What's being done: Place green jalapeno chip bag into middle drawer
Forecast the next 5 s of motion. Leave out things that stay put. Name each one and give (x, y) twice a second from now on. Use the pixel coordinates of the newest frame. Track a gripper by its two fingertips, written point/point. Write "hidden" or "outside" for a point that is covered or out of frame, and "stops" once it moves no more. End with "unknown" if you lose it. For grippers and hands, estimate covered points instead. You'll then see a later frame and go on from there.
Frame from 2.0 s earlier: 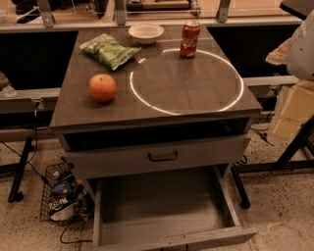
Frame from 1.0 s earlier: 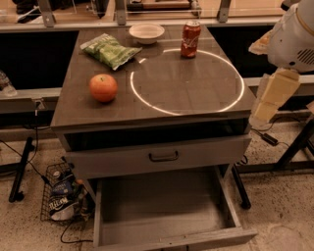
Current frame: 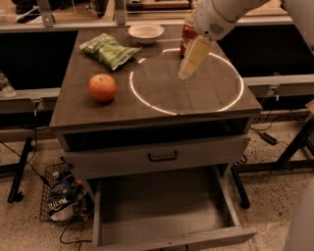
green jalapeno chip bag: (109, 51) (109, 51) (109, 51) (109, 51) (109, 51) (109, 50) (107, 46) (109, 46) (112, 50) (124, 53) (153, 57)
robot gripper with yellow fingers: (183, 77)/(185, 21) (174, 76)/(177, 22) (150, 74)/(157, 25) (129, 71)/(140, 28) (113, 68)/(130, 30) (111, 67)/(125, 36) (112, 64)/(119, 48) (118, 62)/(122, 54) (126, 58)/(129, 51) (142, 56)/(144, 49) (172, 59)/(174, 51)

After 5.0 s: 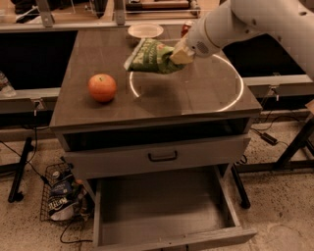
green jalapeno chip bag: (153, 57) (172, 69) (176, 70) (196, 81) (216, 100) (218, 122) (221, 144) (212, 179) (204, 189) (197, 200) (189, 201)
robot gripper with yellow fingers: (172, 59)/(174, 51) (191, 71)/(193, 64) (195, 72)/(198, 64) (217, 81)/(221, 72) (240, 101)/(244, 91) (243, 124)/(246, 114) (245, 146)/(248, 136) (234, 183)/(236, 174) (226, 193)/(228, 184) (218, 203)/(219, 195) (208, 203)/(210, 196)

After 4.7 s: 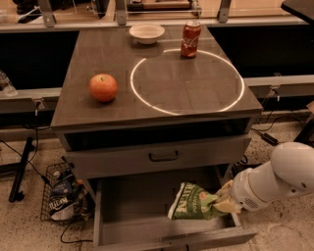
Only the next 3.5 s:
green jalapeno chip bag: (195, 203) (186, 200) (180, 200) (176, 201) (175, 202) (174, 203) (174, 209) (174, 216)
robot gripper with yellow fingers: (215, 206)/(216, 198) (205, 202)/(206, 195) (198, 202)/(199, 195) (193, 203)/(194, 196) (190, 204)/(192, 197) (189, 205)/(191, 197) (191, 215)/(196, 191) (195, 224)/(204, 185)

